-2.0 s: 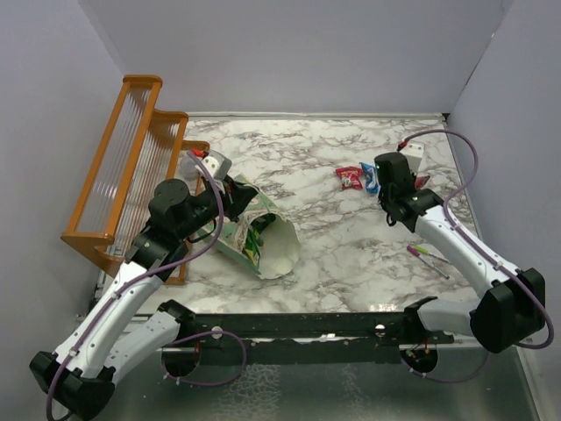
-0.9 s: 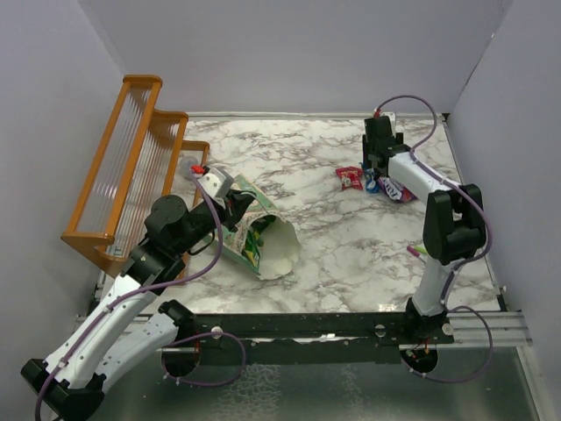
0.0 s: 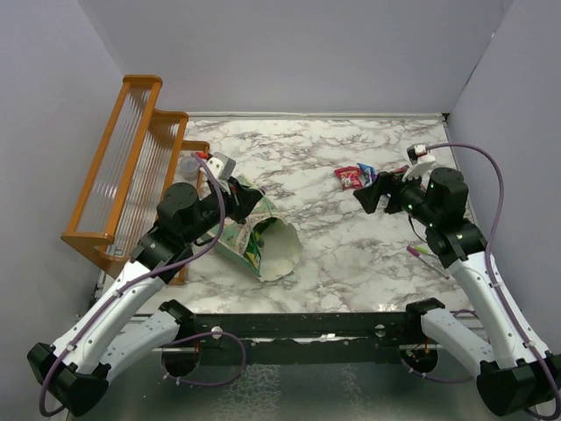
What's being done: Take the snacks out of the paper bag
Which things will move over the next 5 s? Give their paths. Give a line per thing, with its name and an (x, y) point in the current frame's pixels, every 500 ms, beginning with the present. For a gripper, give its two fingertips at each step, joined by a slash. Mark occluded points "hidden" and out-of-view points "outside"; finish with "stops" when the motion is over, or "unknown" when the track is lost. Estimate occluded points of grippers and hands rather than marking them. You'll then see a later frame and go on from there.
green snack packet: (255, 239) (254, 236) (251, 234) (250, 234) (250, 234) (248, 235) hidden (259, 231) (274, 238) (316, 223) (335, 203)
robot's right gripper: (355, 191)/(382, 186) (291, 247)/(301, 230) (260, 258)/(265, 247) (253, 249)/(255, 245) (245, 246)/(249, 239) (238, 246)/(245, 236) (242, 233)/(246, 229) (261, 234)/(263, 232) (275, 242)/(276, 240) (323, 226)/(325, 224) (340, 198)/(343, 198)

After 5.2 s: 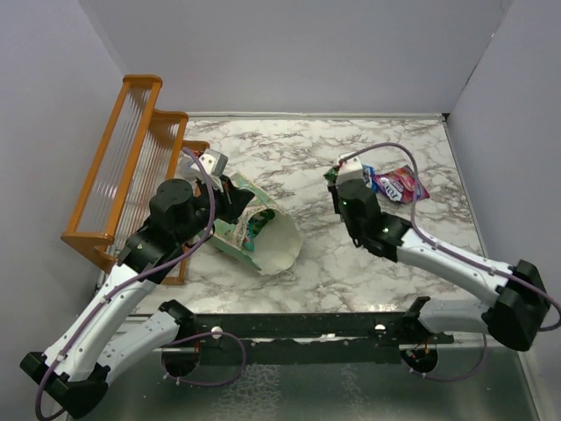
small red snack packet: hidden (349, 175) (342, 171) stops
green snack packet: (340, 195) hidden hidden (352, 210) stops
robot's right gripper: (338, 186)/(341, 185) (345, 192)/(347, 191) (340, 209)/(350, 205) (318, 226)/(336, 216) (281, 261)/(288, 240) (258, 254)/(268, 229) (250, 238)/(261, 217) (244, 228)/(259, 207) (244, 222)/(258, 202) (247, 213)/(248, 210) (256, 234)/(257, 232)

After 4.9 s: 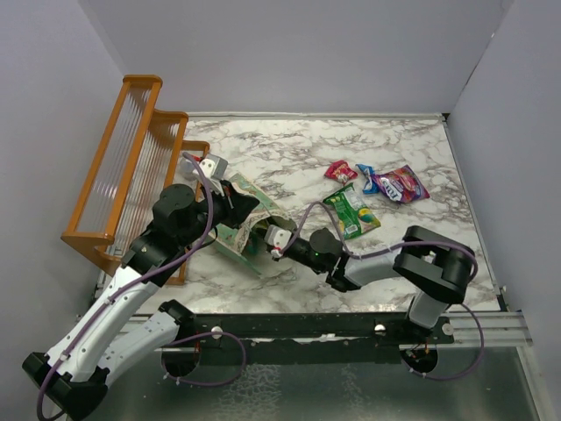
yellow-green candy packet: (256, 232) (260, 235) (261, 235) (260, 235) (263, 235) (279, 235) (305, 233) (326, 213) (375, 193) hidden hidden
robot's left gripper: (258, 199)/(259, 199) (258, 198)/(258, 198) (258, 198)/(258, 198) (257, 199)/(258, 199) (257, 200)/(257, 200) (254, 197)/(254, 197) (248, 192)/(249, 192) (248, 192)/(249, 192) (249, 193)/(249, 193) (250, 195)/(251, 195) (257, 198)/(257, 199)
robot's right gripper: (255, 232)/(256, 230) (261, 237)/(262, 235) (258, 246)/(262, 238) (257, 252)/(270, 232) (264, 243)/(266, 240) (287, 246)/(290, 242) (314, 243)/(316, 239) (329, 220)/(333, 216) (375, 189)/(380, 188) (376, 210)/(380, 210) (351, 206)/(370, 203)

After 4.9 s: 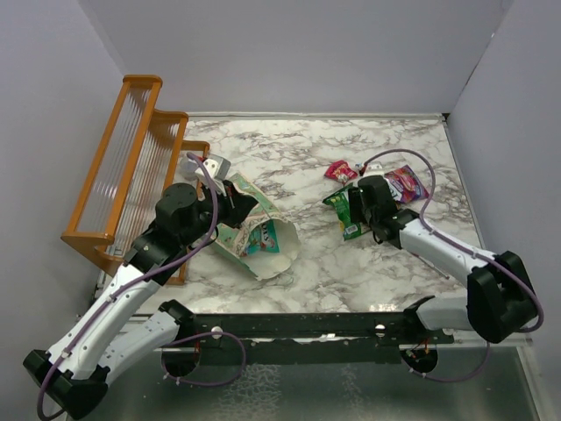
teal candy packet: (259, 237) (259, 237) (257, 236) (255, 235) (254, 233) (253, 233) (253, 234) (253, 235) (268, 234) (293, 228) (329, 204)
robot's left gripper: (257, 198)/(257, 199) (257, 198)/(258, 198) (255, 198)/(256, 198) (254, 196)/(254, 197) (254, 196)/(254, 197) (255, 197)/(256, 197) (253, 196)/(254, 196) (249, 194)/(249, 194) (246, 192)/(247, 192) stops
robot's right gripper: (355, 209)/(374, 206) (328, 214)/(344, 205) (276, 270)/(281, 248) (264, 262)/(268, 239) (258, 253)/(260, 234) (257, 247)/(259, 233) (256, 240)/(257, 237) (262, 239)/(263, 236) (286, 242)/(287, 238) (312, 239)/(314, 236) (342, 217)/(345, 215)

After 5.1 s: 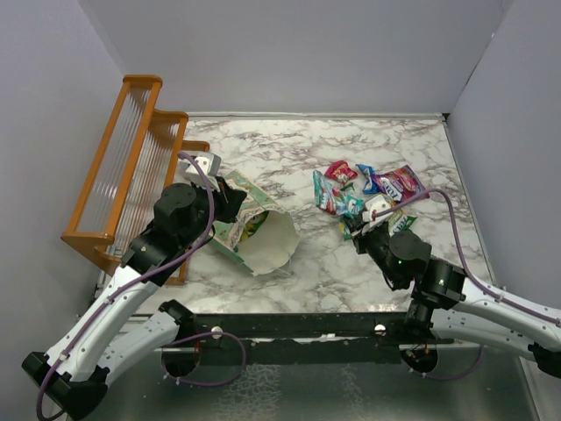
green patterned paper bag: (252, 225) (252, 225) (253, 225) (254, 226) (254, 226) (253, 226) (248, 227) (244, 227) (242, 226) (240, 225) (238, 224)
teal candy packet: (337, 197) (331, 184) (313, 176) stops
robot's left gripper: (244, 191)/(245, 192) (244, 191)/(245, 192) (247, 195)/(248, 196) (247, 196)/(248, 196) (249, 199)/(249, 199) (248, 203)/(248, 203) (253, 216)/(253, 216) (253, 223)/(254, 224) (256, 225)/(256, 225) (257, 219)/(257, 219) (257, 218)/(257, 219)
robot's right gripper: (345, 216)/(348, 214) (340, 202)/(343, 200) (318, 188)/(320, 186) (316, 182)/(319, 181) (309, 189)/(325, 180) (305, 245)/(315, 228) (273, 281)/(273, 256) (256, 254)/(256, 244) (242, 245)/(241, 233) (245, 245)/(244, 231) (243, 249)/(241, 235)

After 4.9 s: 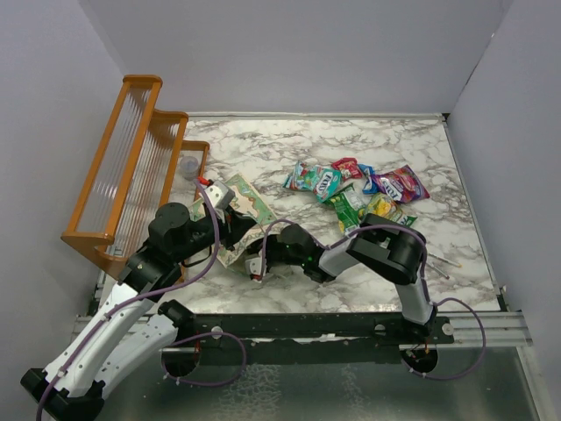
green patterned paper bag: (239, 225) (233, 222) (233, 218) (238, 219) (245, 222) (249, 220) stops
green snack packet: (352, 210) (352, 210) (352, 210) (352, 210) (352, 210) (352, 210) (352, 210) (352, 210) (359, 207) (366, 203) (366, 204)
yellow-green candy packet: (387, 217) (387, 217) (387, 217) (387, 217) (387, 217) (387, 217) (387, 217) (387, 217) (396, 214) (406, 211) (406, 212)
yellow-green candy packet: hidden hidden hidden hidden (249, 245) (265, 248) (310, 204) (335, 193) hidden hidden hidden
robot's left gripper: (257, 219)/(257, 219) (257, 218)/(257, 218) (256, 218)/(257, 218) (249, 212)/(249, 212) (241, 201)/(242, 201) (236, 193)/(237, 193) (230, 191)/(231, 191) (228, 195)/(229, 195) (228, 195)/(229, 196) (228, 195)/(229, 195) (245, 211)/(246, 212)
robot's right gripper: (246, 251)/(243, 236) (233, 245)/(231, 232) (232, 236)/(232, 235) (242, 239)/(241, 237) (254, 245)/(254, 243) (282, 246)/(282, 244) (326, 200)/(327, 198) (336, 185)/(337, 184) (322, 212)/(323, 212) (329, 214)/(331, 213) (310, 228)/(327, 218)

